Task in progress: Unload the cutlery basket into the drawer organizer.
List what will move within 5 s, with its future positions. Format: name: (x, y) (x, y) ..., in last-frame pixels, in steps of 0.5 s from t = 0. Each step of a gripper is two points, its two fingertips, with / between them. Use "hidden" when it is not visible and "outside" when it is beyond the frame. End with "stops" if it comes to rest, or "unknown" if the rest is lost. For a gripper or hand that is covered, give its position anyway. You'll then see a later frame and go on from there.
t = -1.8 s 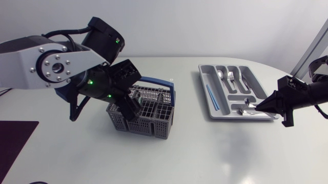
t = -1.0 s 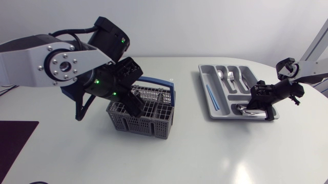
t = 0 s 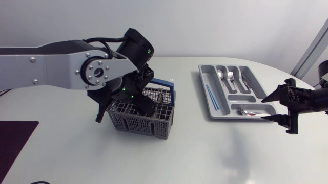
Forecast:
light green plastic spoon: hidden hidden hidden hidden (136, 67) (149, 78) (163, 89) (166, 89) (168, 88) (164, 90) (220, 96)
robot's left gripper: (132, 95)/(145, 109) (134, 99)/(143, 106) (138, 103)/(140, 105) (138, 93)/(139, 94) (134, 73)/(135, 75) (144, 67)/(145, 68) (162, 83)/(163, 83) (161, 79)/(162, 79) (161, 80)/(162, 80) (157, 76)/(164, 76) (119, 48)/(136, 50)
robot's right gripper: (260, 119)/(261, 103) (260, 121)/(261, 104) (263, 120)/(264, 103) (263, 120)/(264, 102) (253, 111)/(257, 89) (211, 106)/(220, 81) (174, 106)/(185, 88) (166, 92)/(174, 81) (166, 90)/(169, 87) (164, 94)/(165, 92) (218, 100)/(218, 99)

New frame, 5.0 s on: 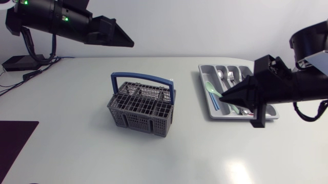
light green plastic spoon: (220, 96) (252, 103) (254, 110) stops
gray cutlery basket with blue handle: (142, 105) (142, 105) (142, 105) (142, 105) (142, 105) (147, 104) (150, 101) stops
robot's left gripper: (119, 48)/(136, 50) (100, 65)/(116, 71) (95, 75)/(111, 81) (92, 79)/(108, 85) (95, 96)/(110, 102) (106, 103)/(120, 112) (112, 101)/(126, 111) (112, 101)/(126, 110) (110, 99)/(124, 109) (102, 86)/(118, 95) (103, 94)/(118, 103)
robot's right gripper: (218, 100)/(218, 99) (251, 106)/(251, 105) (253, 112)/(253, 111) (251, 114)/(251, 105) (204, 117)/(206, 95) (176, 117)/(181, 99) (179, 106)/(185, 90) (179, 106)/(186, 90) (180, 108)/(187, 92) (183, 101)/(191, 82) (183, 101)/(192, 84)

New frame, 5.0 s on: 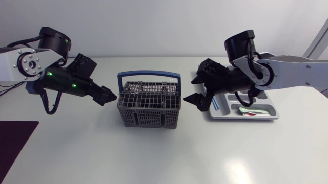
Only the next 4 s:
robot's left gripper: (103, 94)/(118, 103) (121, 98)/(123, 99) (126, 102)/(126, 102) (114, 87)/(114, 87) (80, 80)/(95, 87) (55, 83)/(78, 91) (35, 85)/(65, 93) (37, 98)/(67, 105) (41, 112)/(71, 115)
robot's right gripper: (183, 101)/(192, 84) (177, 96)/(178, 95) (174, 100)/(174, 99) (188, 82)/(188, 82) (219, 82)/(232, 69) (253, 81)/(281, 65) (267, 88)/(301, 76) (265, 101)/(299, 94) (260, 111)/(291, 109)

